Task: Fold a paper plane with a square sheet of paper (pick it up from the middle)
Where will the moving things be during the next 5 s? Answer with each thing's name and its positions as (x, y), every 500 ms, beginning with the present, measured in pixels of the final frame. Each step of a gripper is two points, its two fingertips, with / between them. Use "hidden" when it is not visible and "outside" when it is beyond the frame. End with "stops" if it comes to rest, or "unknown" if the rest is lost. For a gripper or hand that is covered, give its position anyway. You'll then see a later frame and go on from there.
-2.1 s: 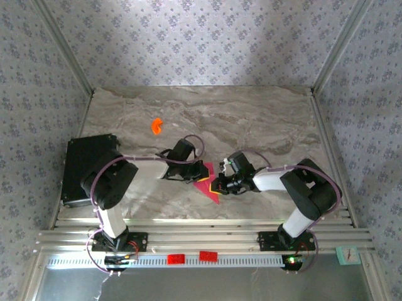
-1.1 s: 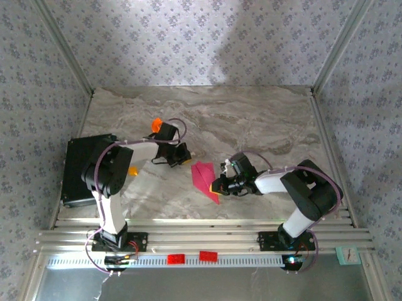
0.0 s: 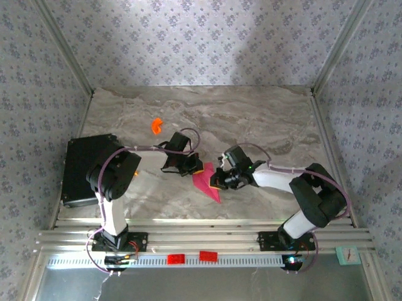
robot's left gripper: (202, 170)/(202, 170) (202, 170)/(202, 170) (202, 170)/(202, 170) (202, 170)/(203, 170) (203, 170)/(203, 170) (202, 170)/(203, 170) (207, 166)/(207, 166) (207, 173)/(207, 173) (196, 163)/(196, 163) (201, 162)/(201, 162) (205, 173)/(205, 173)
robot's right gripper: (210, 185)/(210, 185) (206, 184)/(206, 184) (214, 193)/(215, 193) (216, 200)/(218, 200) (219, 196)/(221, 197) (213, 190)/(214, 190) stops

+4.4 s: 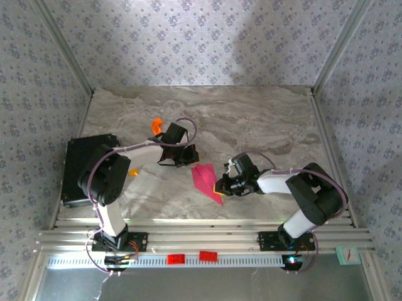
robot's left gripper: (197, 160)/(198, 160) (205, 173)/(205, 173) stops
robot's right gripper: (215, 191)/(215, 191) (215, 191)/(215, 191) (210, 182)/(211, 183) (214, 199)/(216, 199) (223, 201)/(229, 203) (221, 200)/(228, 205) (219, 201)/(226, 206) (219, 201)/(226, 206) (219, 200)/(225, 204) (218, 196)/(224, 201) (216, 189)/(222, 194)

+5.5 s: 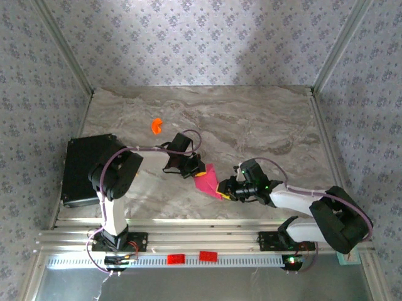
pink folded paper: (208, 180) (215, 171) (224, 153) (212, 170) (212, 176) (209, 177) stops
robot's left gripper: (205, 173)/(205, 172) (192, 161)/(201, 156) (163, 157)/(179, 147) (139, 158)/(155, 146) (137, 160)/(153, 148) (144, 165)/(159, 154) (164, 166)/(176, 159) (191, 165)/(194, 163) (203, 167)/(204, 166) (203, 171)/(203, 171) (203, 171)/(203, 171)
robot's right gripper: (217, 190)/(219, 192) (224, 182)/(224, 183) (238, 167)/(238, 166) (213, 188)/(217, 185) (212, 178)/(218, 178) (208, 183)/(210, 184) (203, 181)/(204, 182) (212, 168)/(216, 171) (223, 174)/(229, 179) (217, 176)/(224, 182) (214, 178)/(221, 183)

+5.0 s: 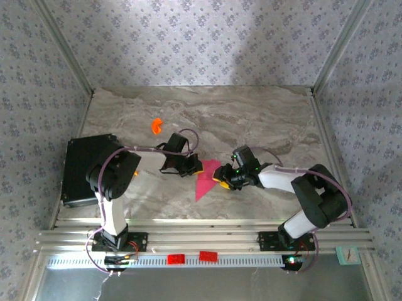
pink folded paper: (207, 176) (207, 176) (207, 176) (207, 176) (207, 176) (210, 175) (222, 174) stops
robot's left gripper: (203, 171)/(203, 171) (203, 171)/(203, 171) (203, 171)/(203, 171) (203, 171)/(203, 171) (202, 171)/(203, 171) (200, 168)/(204, 166) (205, 176)/(210, 177) (211, 182)/(217, 187) (211, 187)/(217, 193) (211, 187)/(215, 192) (210, 187)/(212, 190)
robot's right gripper: (214, 178)/(221, 183) (213, 172)/(219, 177) (213, 167)/(218, 173) (212, 167)/(215, 171) (213, 168)/(214, 170) (218, 169)/(218, 169) (231, 171)/(232, 172) (230, 169)/(230, 169) stops

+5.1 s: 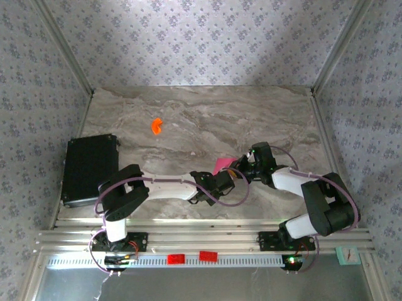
robot's right gripper: (229, 168)/(229, 169) (229, 168)/(229, 169) (229, 169)/(229, 169) (229, 169)/(229, 169) (229, 169)/(229, 169) (229, 169)/(229, 169) (240, 165)/(243, 169) (245, 168)/(250, 174) (245, 173)/(246, 174) (226, 173)/(227, 174) (223, 169)/(224, 170)

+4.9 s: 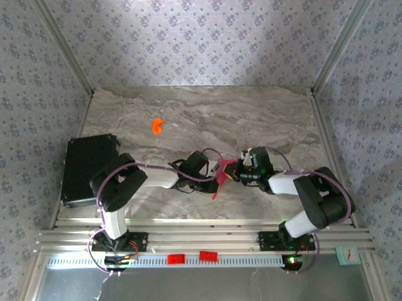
robot's left gripper: (217, 189)/(217, 189) (217, 188)/(217, 188) (217, 187)/(217, 187) (217, 187)/(217, 187) (217, 187)/(217, 187) (209, 185)/(214, 185) (216, 176)/(217, 176) (222, 179)/(222, 179) (215, 188)/(216, 188) (214, 186)/(214, 186) (221, 179)/(221, 179)

